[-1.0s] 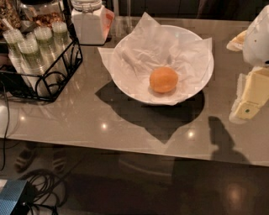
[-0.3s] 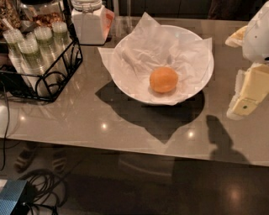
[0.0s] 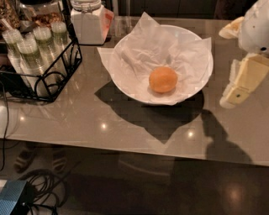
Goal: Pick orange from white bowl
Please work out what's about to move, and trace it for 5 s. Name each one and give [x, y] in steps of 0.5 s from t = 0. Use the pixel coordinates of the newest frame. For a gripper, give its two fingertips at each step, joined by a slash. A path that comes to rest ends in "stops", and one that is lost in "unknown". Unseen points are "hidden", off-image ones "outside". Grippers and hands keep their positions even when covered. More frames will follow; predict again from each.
robot gripper with cream fingers: [225, 105]/[220, 34] [207, 86]/[202, 21] [205, 84]/[201, 19] [185, 81]/[182, 26] [176, 80]/[173, 32] [172, 82]/[168, 38] [167, 84]/[162, 48] [163, 86]/[158, 56] [161, 89]/[160, 59] [160, 92]/[161, 63] [159, 92]/[161, 66]

